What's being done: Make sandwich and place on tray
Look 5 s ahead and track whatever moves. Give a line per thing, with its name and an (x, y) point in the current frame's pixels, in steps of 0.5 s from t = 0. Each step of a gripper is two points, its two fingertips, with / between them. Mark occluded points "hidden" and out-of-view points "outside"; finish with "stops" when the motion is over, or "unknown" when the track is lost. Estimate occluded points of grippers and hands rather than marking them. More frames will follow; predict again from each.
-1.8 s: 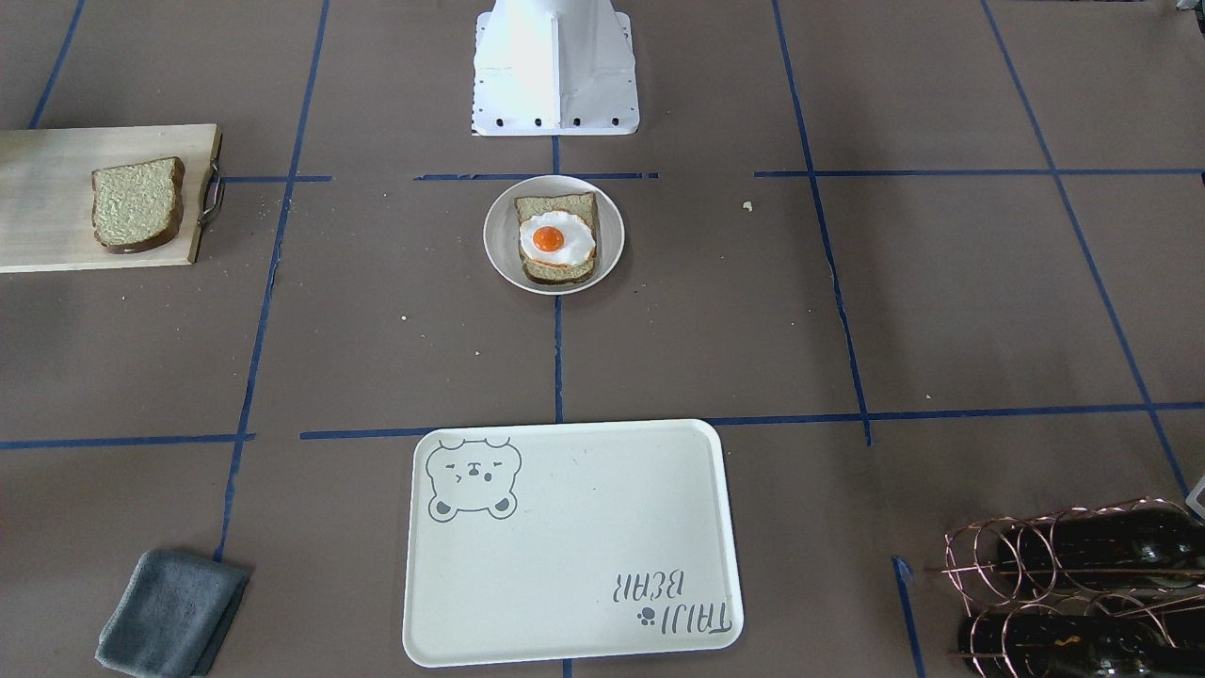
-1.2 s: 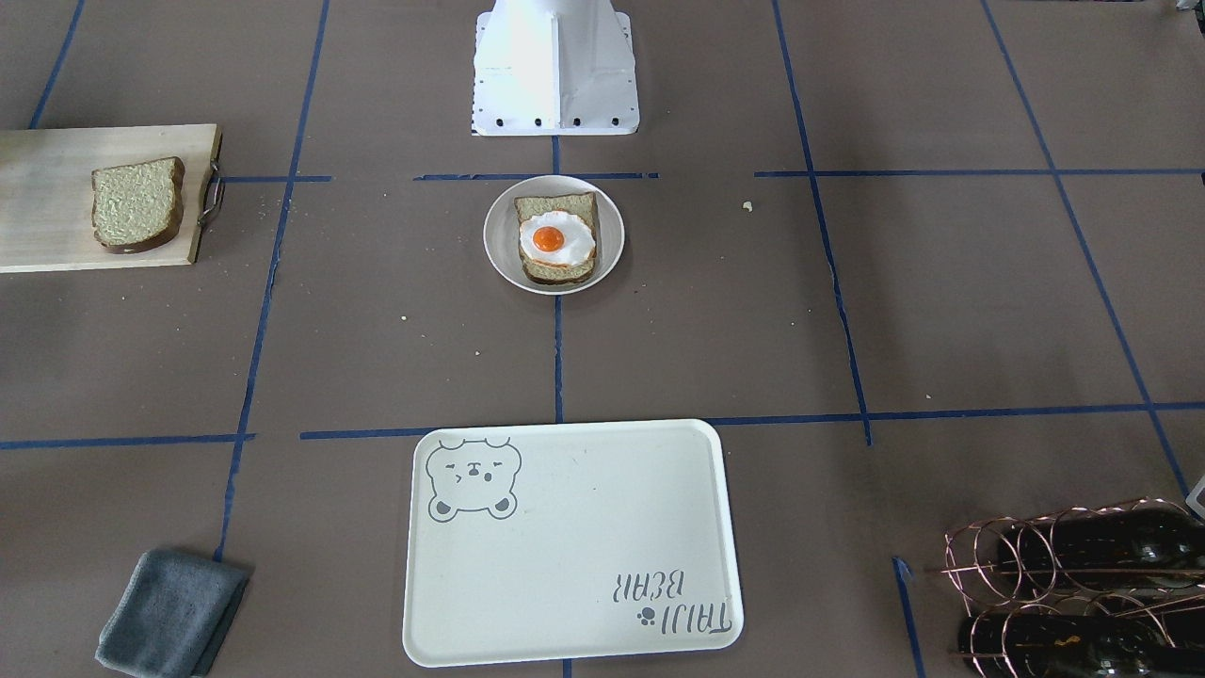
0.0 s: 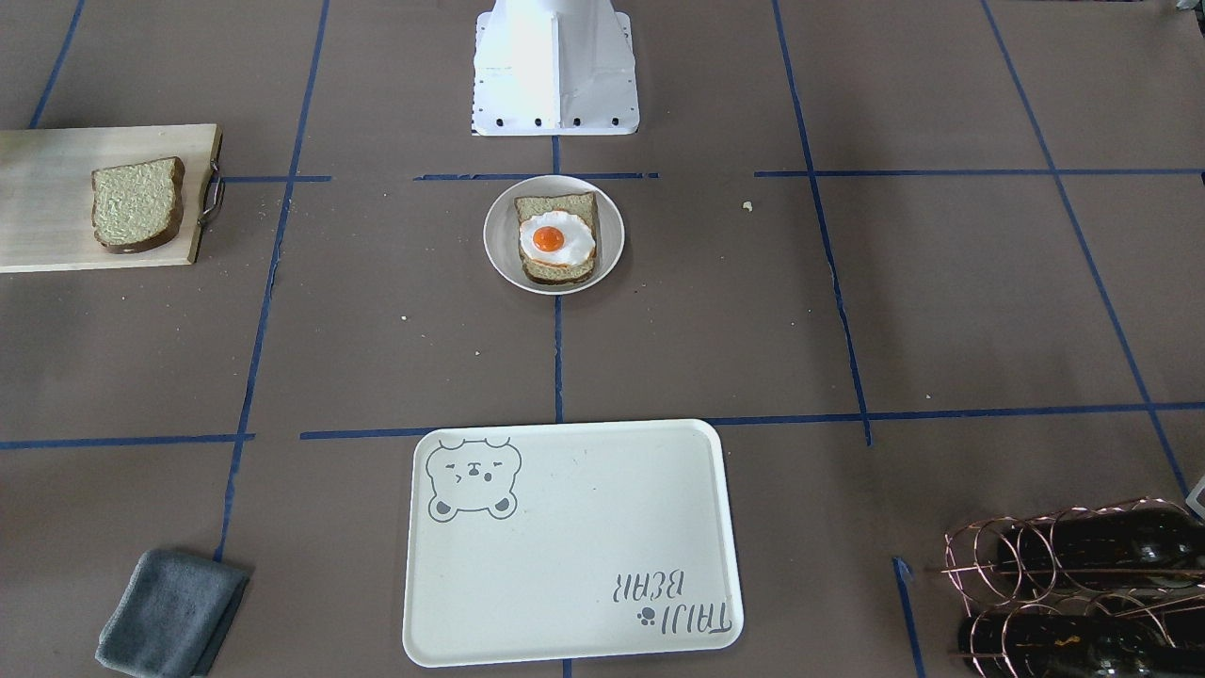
plain bread slice: (137, 203) (137, 203) (137, 203) (137, 203) (137, 203) (137, 203) (137, 203) (142, 198) (148, 192) (225, 202) (302, 212)
robot's right gripper: outside outside (68, 210)/(9, 232) (101, 212)/(58, 225) (117, 215)/(81, 228) (120, 216)/(92, 226) (119, 217)/(95, 226) (110, 222)/(108, 223) (111, 204)/(109, 205) (107, 170)/(106, 172) (179, 200)/(178, 201)

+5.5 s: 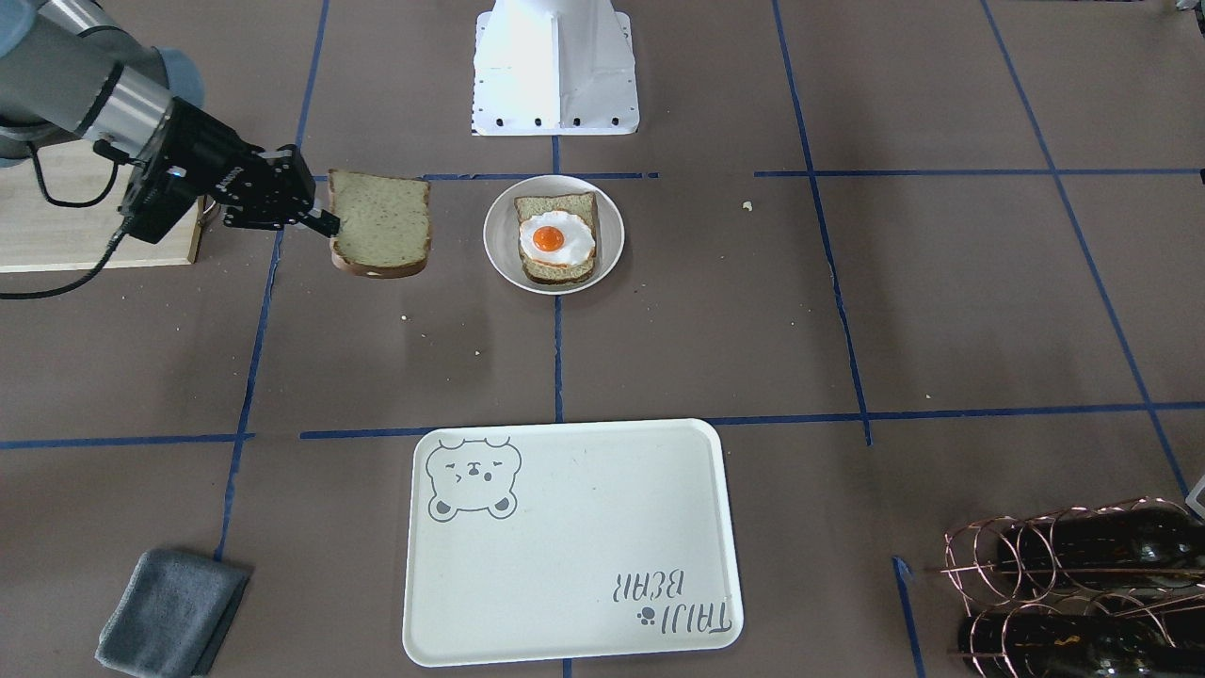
plain bread slice: (380, 222) (470, 216) (554, 211) (556, 218) stops
robot's right gripper: (348, 232)/(346, 233) (486, 222)/(484, 223) (527, 219)/(525, 220) (537, 223)/(535, 224) (521, 232)/(519, 233) (527, 239)/(505, 249) (502, 242)/(441, 258) (398, 277)/(324, 292) (210, 307)/(124, 328) outside outside

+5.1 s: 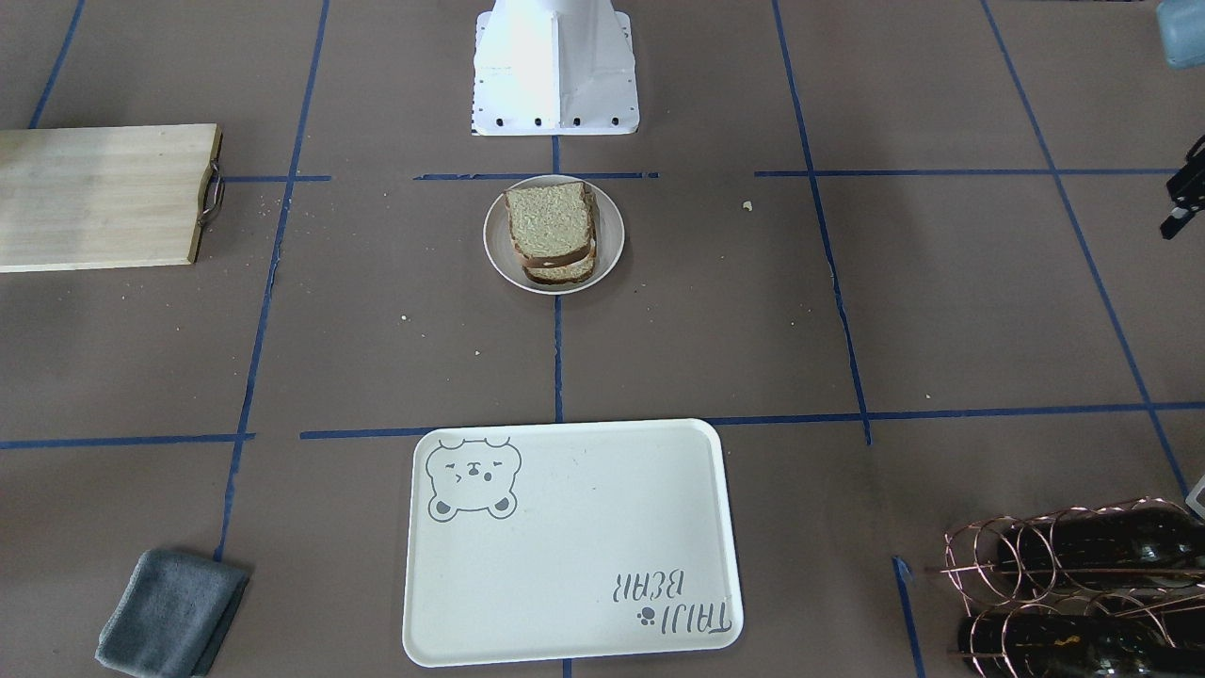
plain bread slice: (550, 224) (550, 224) (550, 224) (550, 224) (550, 224) (550, 224) (550, 224) (550, 224) (540, 224) (534, 267) (541, 360)
round white plate: (554, 235) (554, 235) (554, 235) (554, 235) (554, 235) (554, 235) (554, 235) (554, 235) (546, 235) (543, 279) (551, 374)
bread slice with egg topping: (557, 237) (557, 237) (557, 237) (557, 237) (557, 237) (557, 237) (557, 237) (557, 237) (550, 237) (546, 281) (554, 376)
fried egg: (555, 237) (555, 237) (555, 237) (555, 237) (555, 237) (555, 237) (555, 237) (555, 237) (547, 237) (543, 281) (551, 377)
robot's left gripper: outside (1116, 325)/(1031, 287) (981, 331)/(906, 282) (801, 282)/(738, 247) (725, 257)/(669, 245) (668, 243)/(628, 237) (645, 244)/(609, 239) (628, 240)/(614, 238) (615, 233)/(612, 233) (611, 248)/(607, 248) (604, 340)/(600, 339)

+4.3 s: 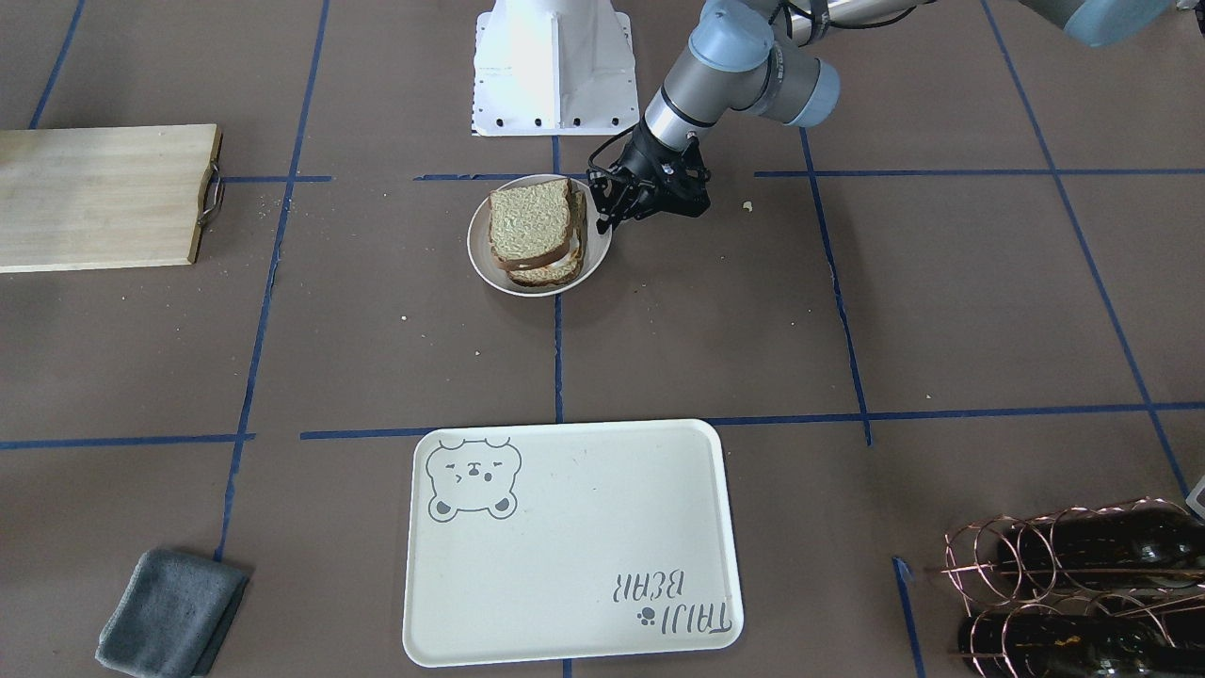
plain bread slice: (531, 224) (538, 317) (545, 411) (551, 504) (552, 518) (552, 529) stops
round white plate: (539, 235) (547, 330) (556, 426) (565, 521) (566, 533) (566, 543) stops
bread slice with egg topping: (542, 237) (550, 332) (558, 427) (566, 523) (566, 534) (565, 542) stops
fried egg: (539, 237) (547, 333) (556, 429) (565, 524) hidden hidden hidden hidden hidden hidden hidden
robot's left gripper: (610, 236)/(606, 236) (610, 283)/(607, 282) (602, 423)/(598, 422) (644, 538)/(639, 538) (651, 557)/(634, 554) (716, 552)/(633, 535) (813, 443)/(726, 413) (1048, 353)/(956, 323) outside/(1171, 273) outside outside

